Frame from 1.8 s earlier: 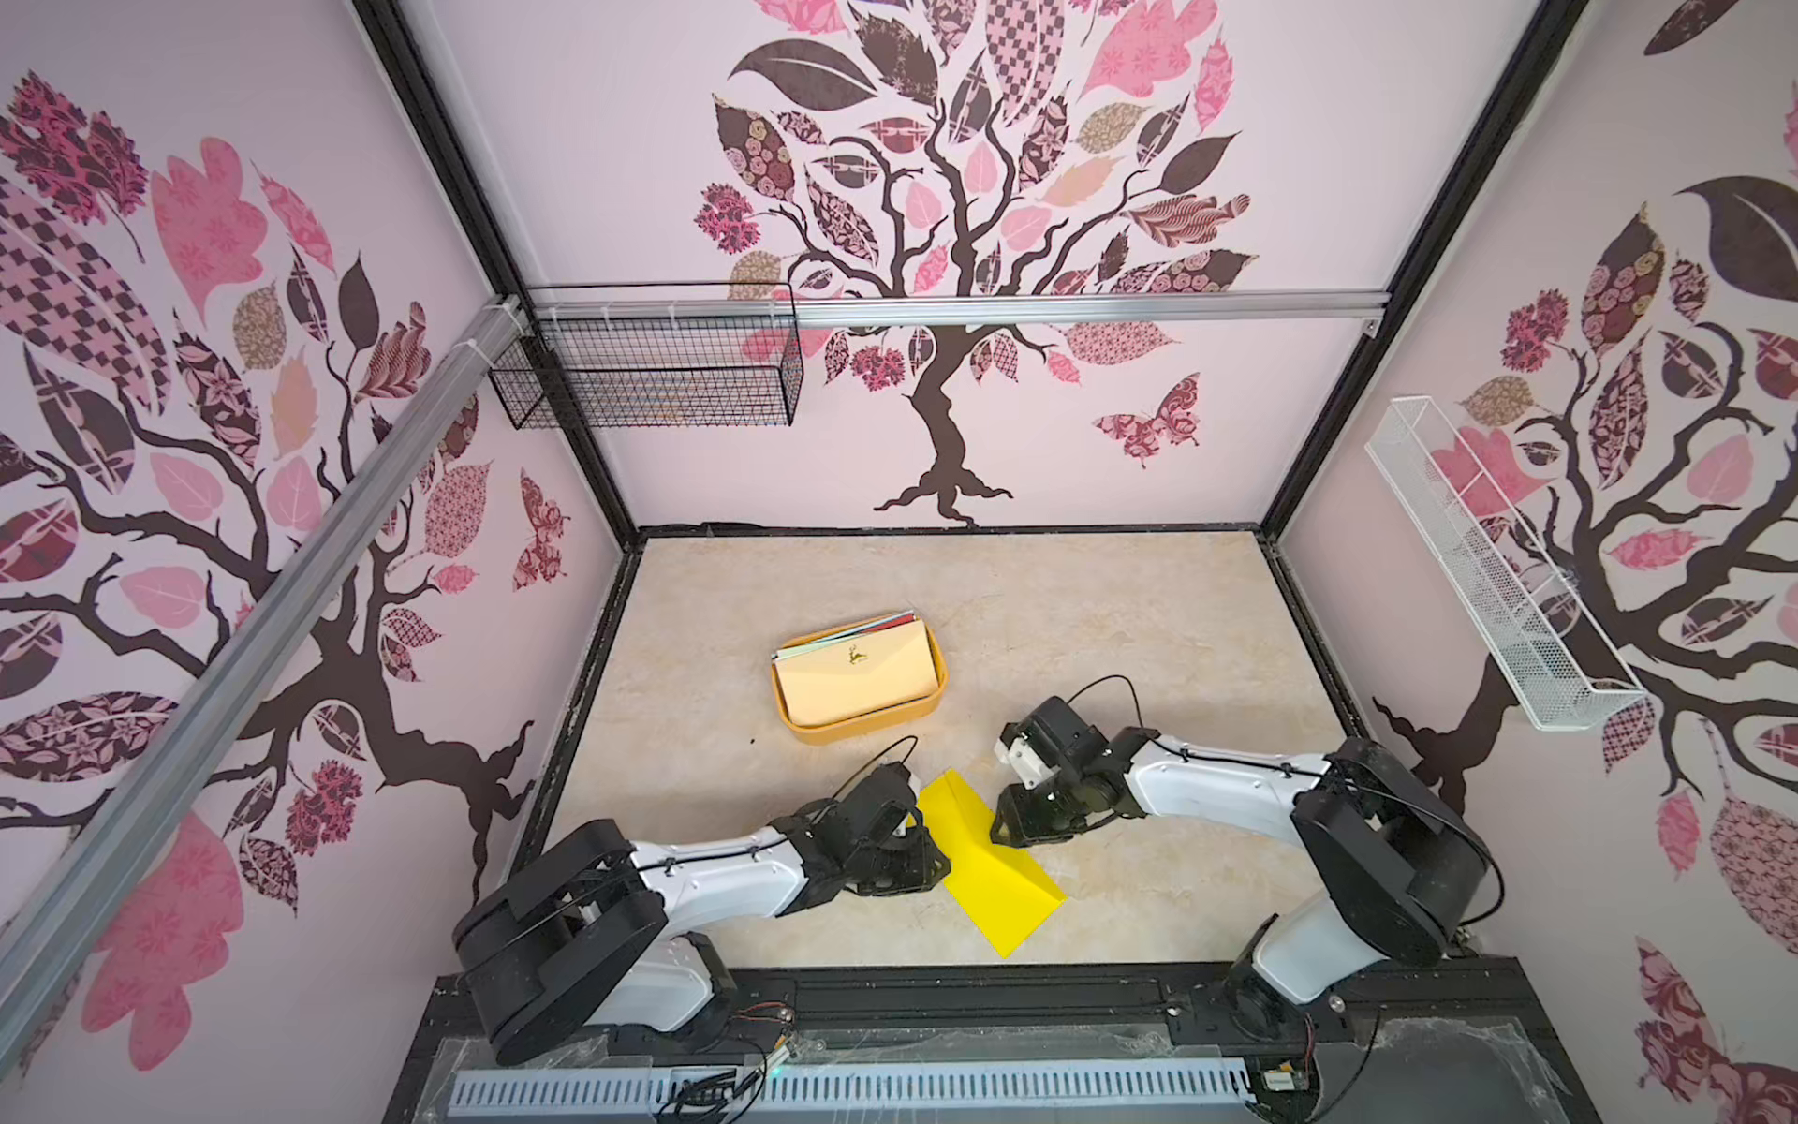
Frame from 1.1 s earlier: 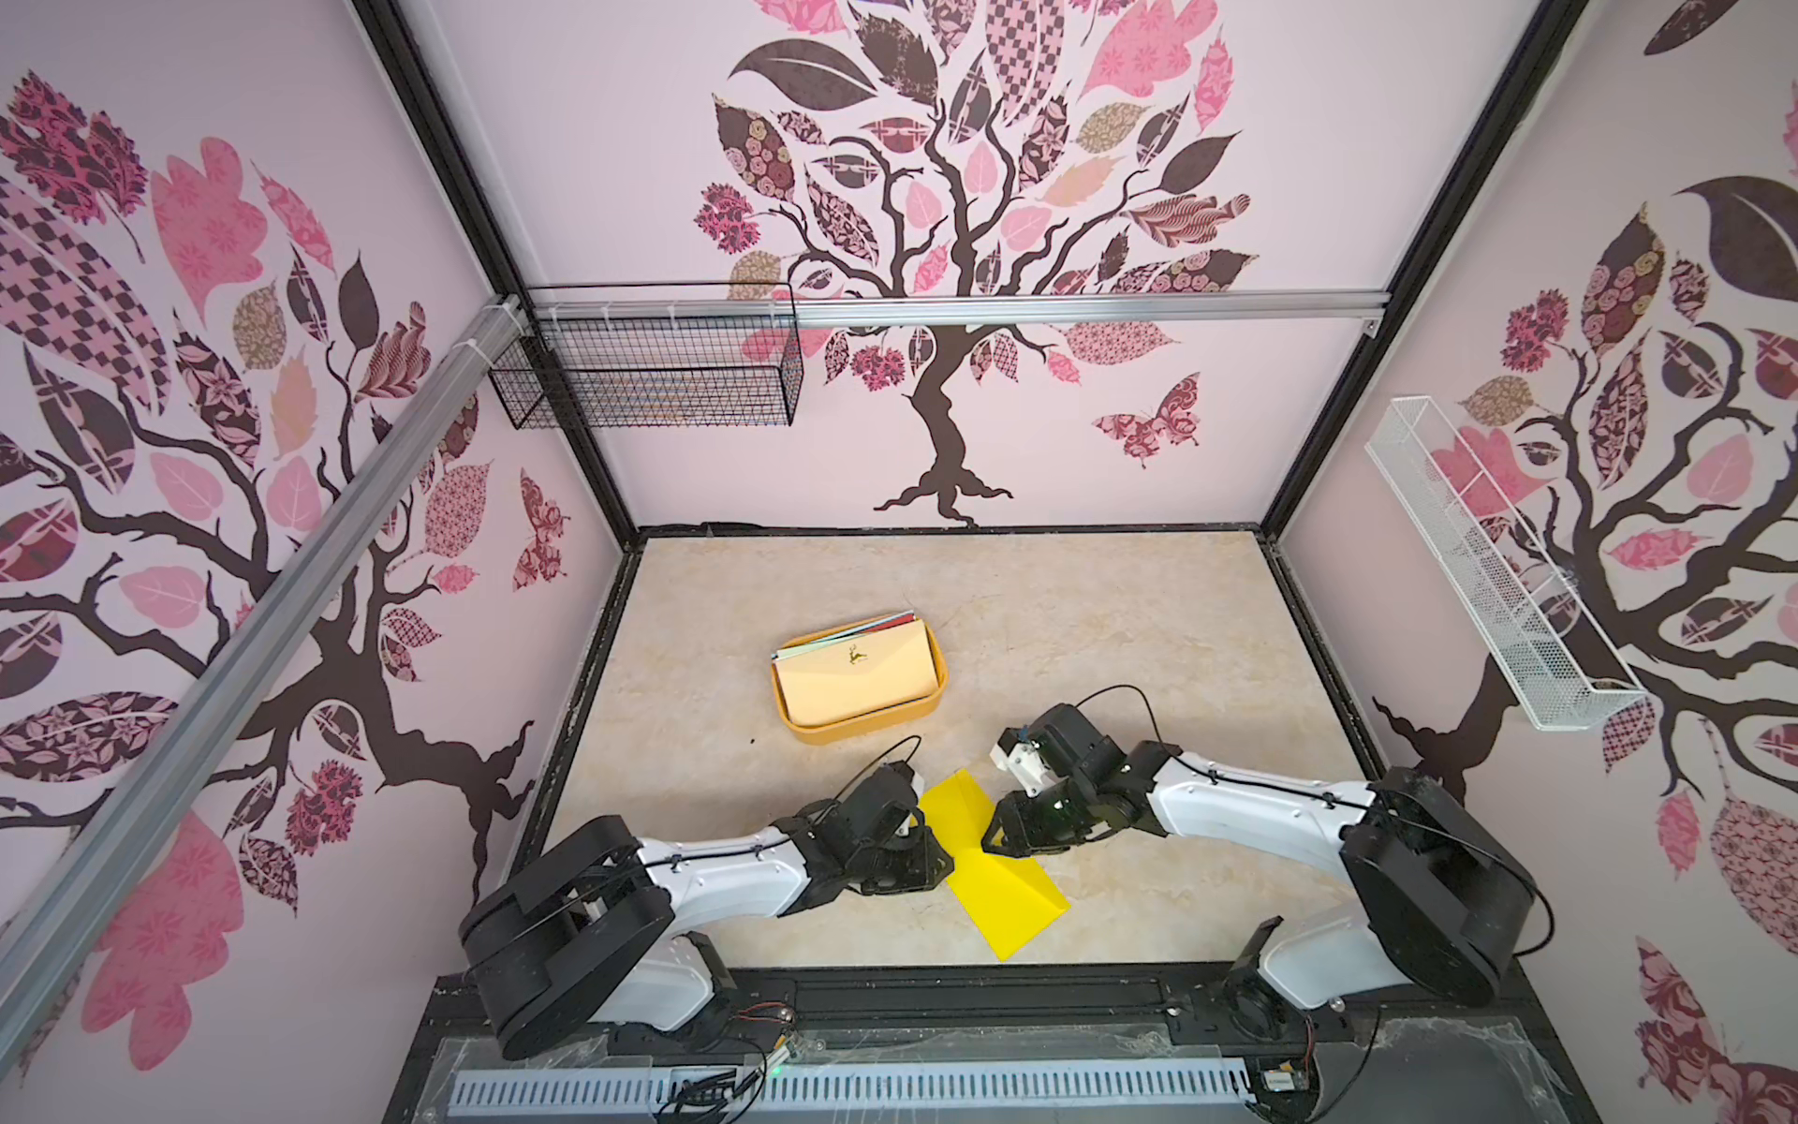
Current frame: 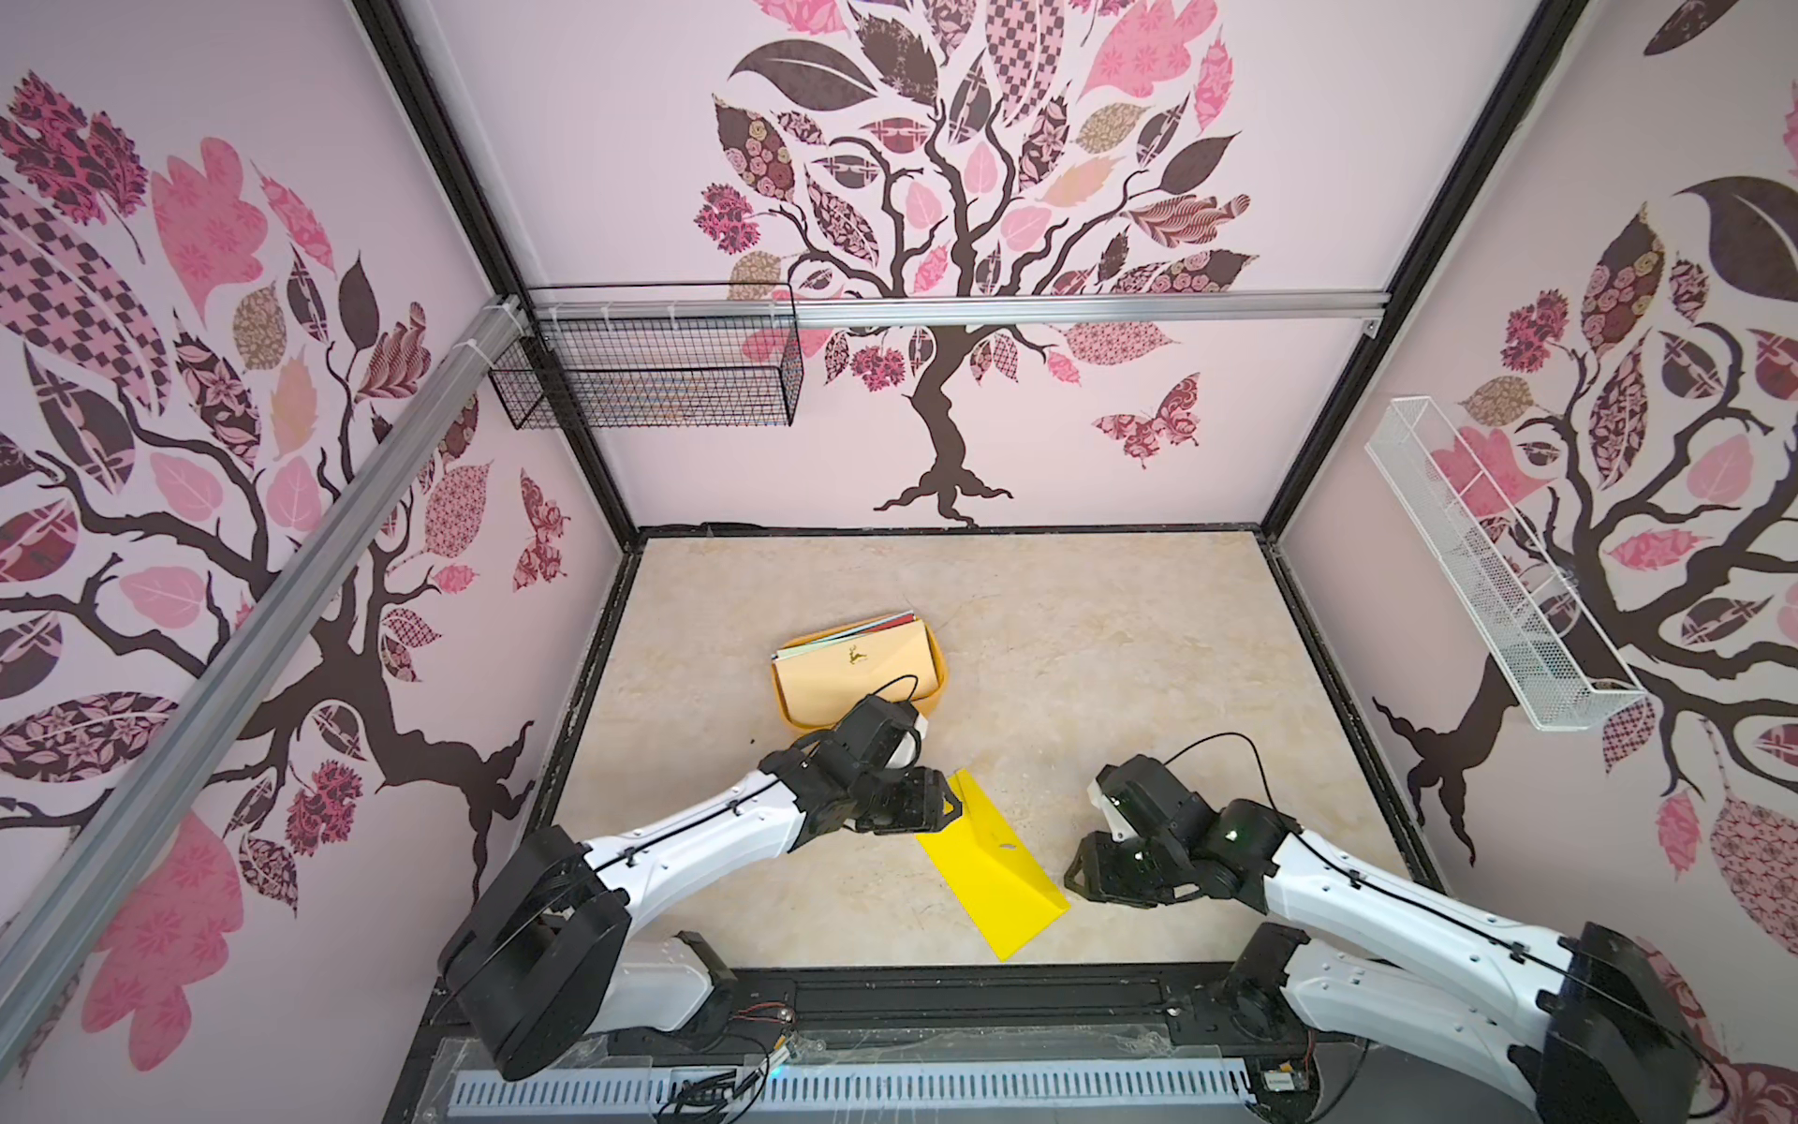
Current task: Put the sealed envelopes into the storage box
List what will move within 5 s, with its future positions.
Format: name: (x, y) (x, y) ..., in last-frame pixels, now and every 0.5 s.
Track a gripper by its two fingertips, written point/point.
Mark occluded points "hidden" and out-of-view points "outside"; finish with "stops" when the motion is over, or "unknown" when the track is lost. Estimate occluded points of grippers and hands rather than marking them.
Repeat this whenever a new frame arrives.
yellow envelope: (986, 863) (986, 863) (989, 863) (992, 863) (988, 856) (993, 830) (997, 820) (1001, 823) (997, 827) (1000, 817) (994, 762)
robot's left gripper: (929, 813)/(961, 810) (944, 829)/(978, 823) (963, 835)/(989, 830) (977, 831)/(993, 827) (990, 826)/(992, 825) (1003, 808)/(1004, 808) (993, 811)/(994, 811) (1004, 812)/(1005, 812) (1006, 811)/(1007, 812) (989, 802)/(1011, 813) (831, 758)/(875, 751)
robot's right gripper: (1065, 882)/(1091, 886) (1064, 856)/(1090, 860) (1060, 852)/(1086, 856) (1057, 855)/(1083, 859) (1057, 854)/(1082, 858) (1041, 825)/(1063, 821) (1031, 828)/(1043, 818) (1019, 825)/(1030, 816) (1021, 830)/(1025, 825) (1025, 826)/(1026, 825) (1026, 769)/(1027, 768)

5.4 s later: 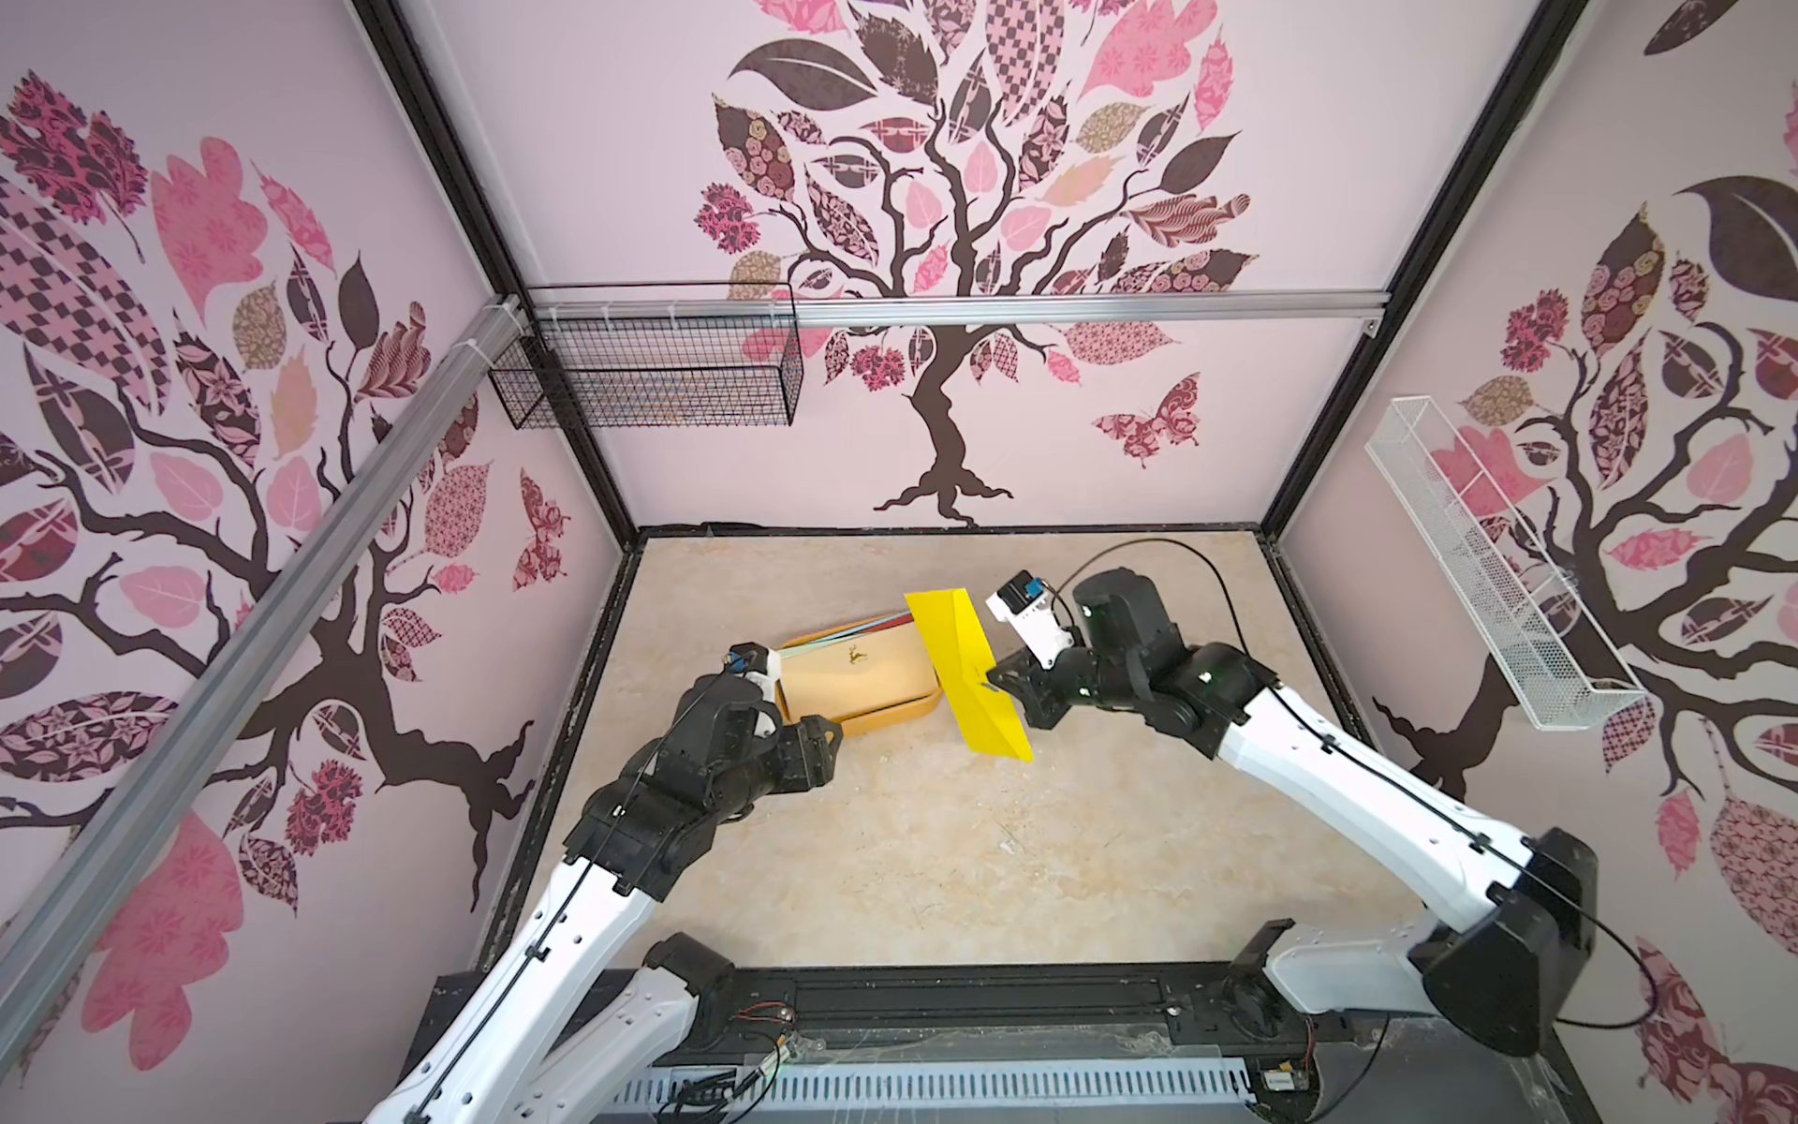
yellow envelope: (969, 674) (920, 615) (884, 620) (867, 645) (857, 666) stops
robot's left gripper: (789, 737)/(840, 732) (740, 744)/(800, 740) (726, 745)/(789, 740) (726, 743)/(790, 738) (727, 744)/(791, 739) (728, 745)/(792, 740) (730, 745)/(794, 740) (744, 732)/(801, 714) (781, 647)/(809, 636) (796, 673)/(820, 664) (787, 690)/(814, 680)
robot's right gripper: (988, 677)/(989, 676) (941, 606)/(942, 605) (910, 605)/(910, 604) (900, 646)/(899, 645) (890, 659)/(890, 658) (884, 658)/(882, 649) (868, 635)/(868, 625) (867, 635)/(875, 622) (970, 583)/(990, 579) (949, 614)/(970, 614) (919, 633)/(939, 632)

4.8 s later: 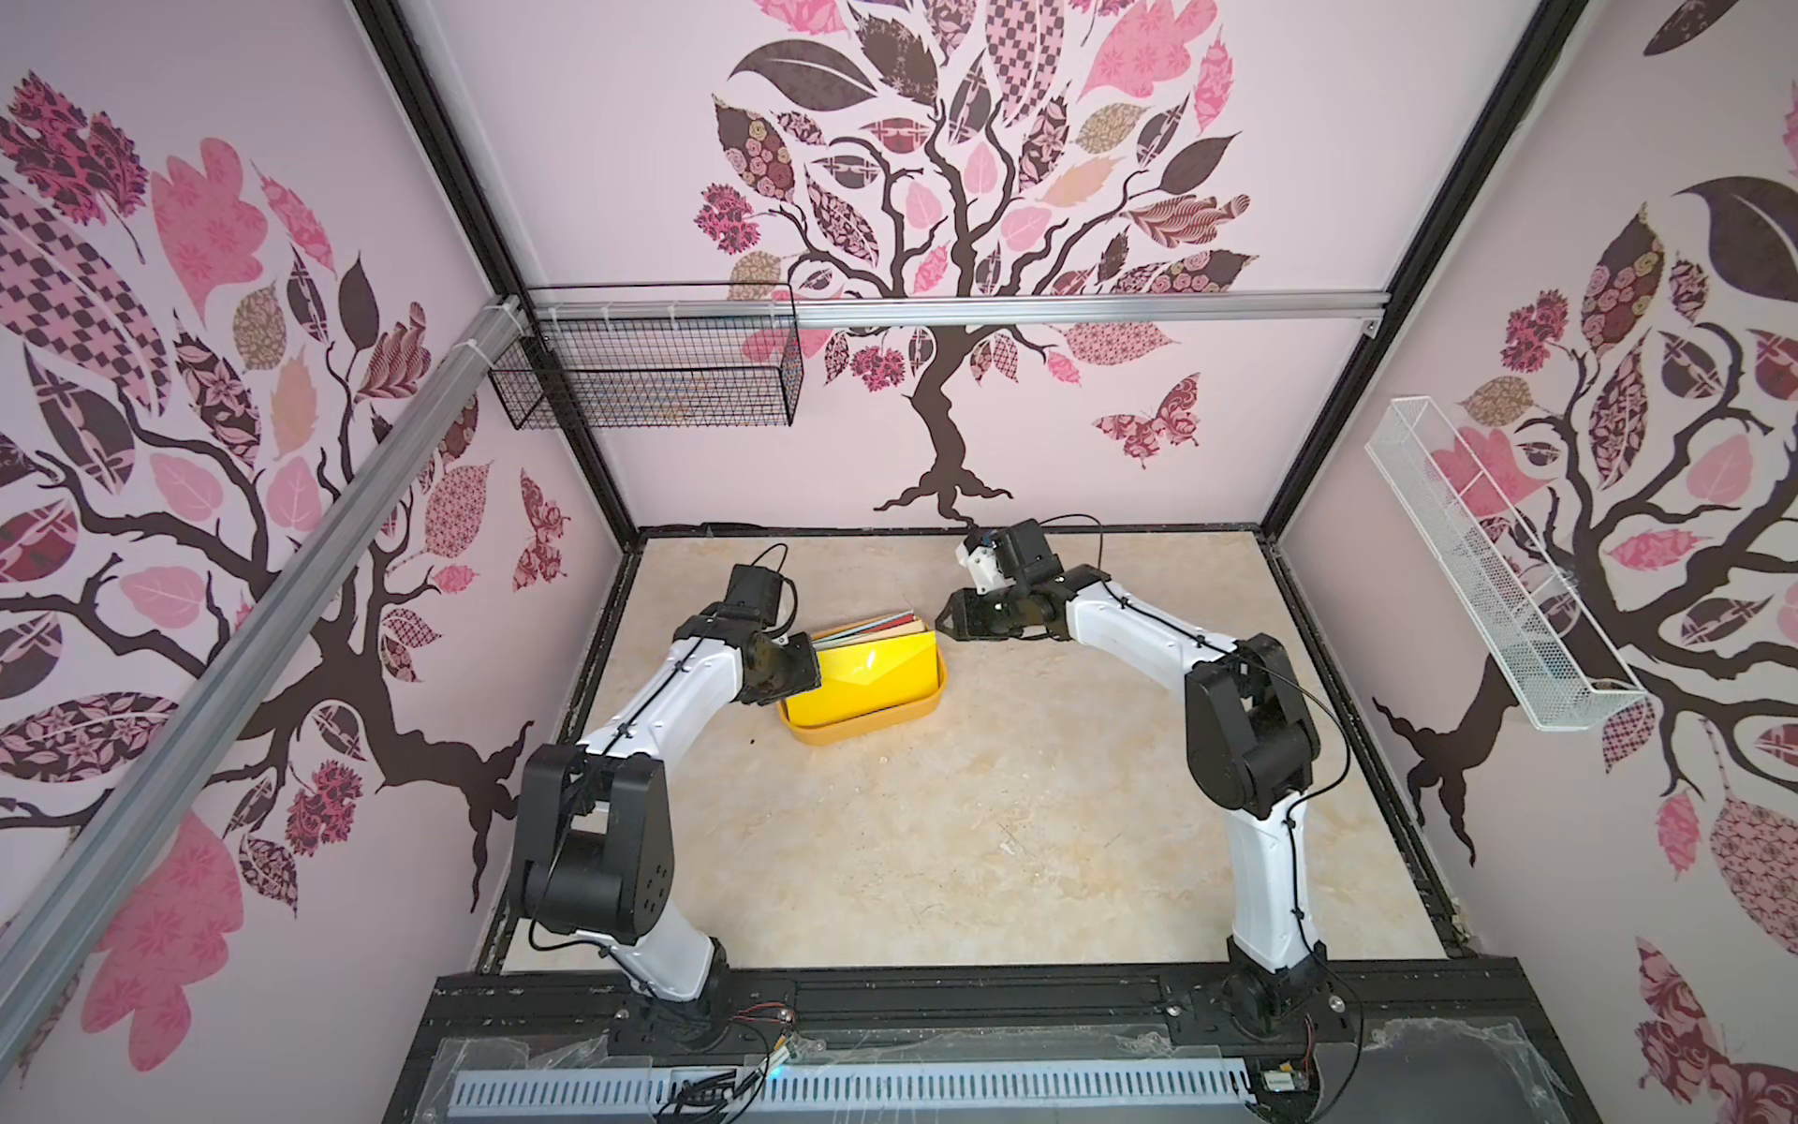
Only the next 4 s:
robot's left gripper: (789, 680)/(816, 671) (783, 694)/(814, 683) (759, 684)/(794, 668) (749, 676)/(791, 657) (706, 672)/(775, 649) (687, 694)/(758, 679) (690, 685)/(755, 675) stops
robot's right gripper: (934, 624)/(955, 624) (907, 634)/(927, 633) (894, 628)/(913, 625) (908, 626)/(939, 620) (1051, 599)/(1096, 595) (1192, 684)/(1246, 698) (1203, 669)/(1251, 685) (1162, 660)/(1227, 671) (1160, 661)/(1226, 671)

